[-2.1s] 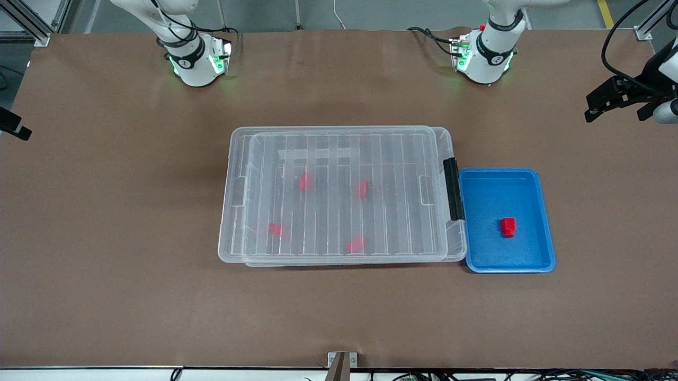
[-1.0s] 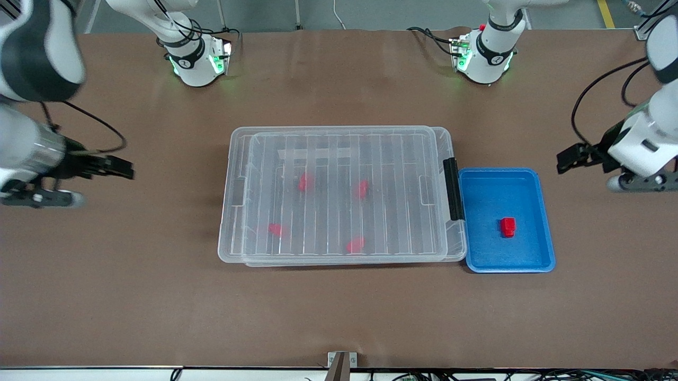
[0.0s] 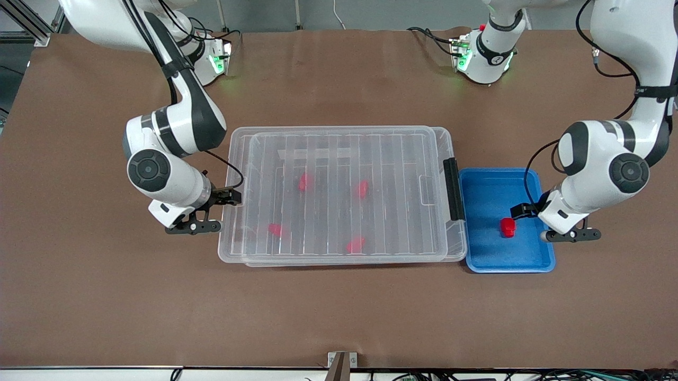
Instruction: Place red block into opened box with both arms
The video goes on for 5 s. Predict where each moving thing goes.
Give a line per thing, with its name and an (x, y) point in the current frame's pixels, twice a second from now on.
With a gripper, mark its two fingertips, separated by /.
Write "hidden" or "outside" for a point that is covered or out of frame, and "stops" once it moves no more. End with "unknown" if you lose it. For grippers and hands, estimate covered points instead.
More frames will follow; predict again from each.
clear plastic lid: (334, 194) (325, 194) (313, 193) (295, 193) (282, 191) (271, 191) (265, 192) stops
red block: (507, 226) (507, 226) (507, 227) (507, 227) (514, 232) (502, 222) (467, 207) hidden hidden hidden hidden
robot's left gripper: (515, 217)/(545, 216) (503, 221)/(530, 220) (500, 222)/(520, 221) (500, 222)/(510, 222) (504, 227)/(515, 227) (499, 218)/(512, 217) (453, 198)/(465, 196) (422, 194)/(434, 193) (397, 196)/(408, 195) stops
robot's right gripper: (200, 203)/(233, 201) (192, 205)/(225, 203) (177, 203)/(210, 202) (159, 202)/(193, 199) (146, 201)/(180, 197) (132, 202)/(167, 195) (119, 203)/(154, 195) (104, 201)/(142, 193) (51, 187)/(95, 184) outside/(25, 155) outside/(17, 141)

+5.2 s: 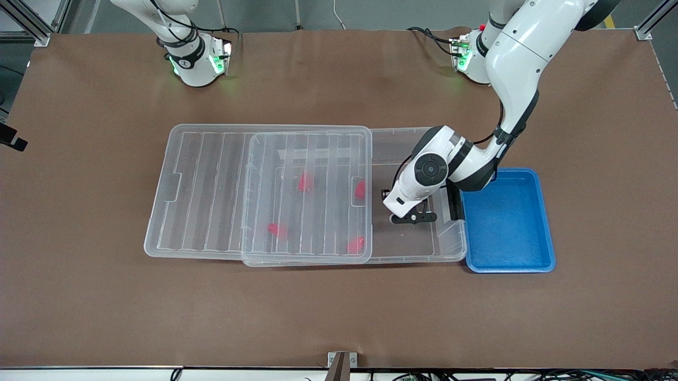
clear plastic lid: (264, 192) (264, 192) (264, 192) (264, 192) (264, 192) (264, 192) (273, 192) (285, 193) (298, 194) (319, 194) (326, 194)
robot's left gripper: (390, 199)/(407, 199) (398, 200)/(429, 198) (441, 197)/(479, 190) (512, 178)/(557, 173) (571, 148)/(619, 146) (591, 129)/(640, 126) (595, 126)/(642, 124) (596, 126)/(643, 123) (596, 126)/(643, 123) (589, 125)/(635, 123) (587, 125)/(634, 123)
robot's right gripper: outside/(23, 147) outside/(15, 148) outside/(26, 156) (73, 188)/(84, 187) (135, 189)/(136, 189) (150, 189)/(151, 188) (167, 184)/(167, 184) (180, 185)/(180, 185) (192, 183)/(192, 183) (209, 180)/(209, 180) (216, 181)/(216, 181)

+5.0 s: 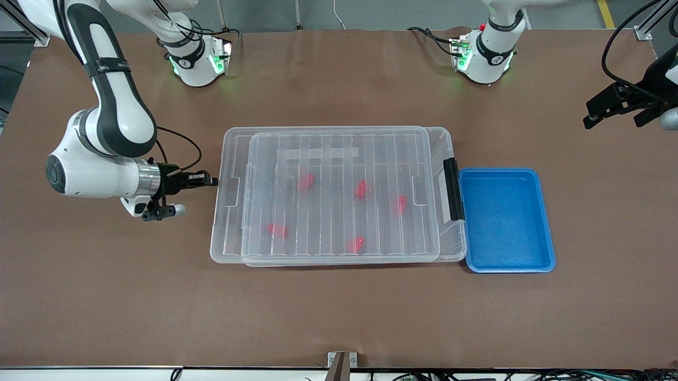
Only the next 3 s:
clear plastic lid: (325, 194) (333, 194) (336, 194) stops
robot's right gripper: (216, 181)/(216, 181) (224, 183)/(224, 183) (226, 184)/(226, 184) (232, 183)/(232, 183) (209, 190)/(217, 188) (106, 177)/(137, 174) (43, 140)/(81, 146)

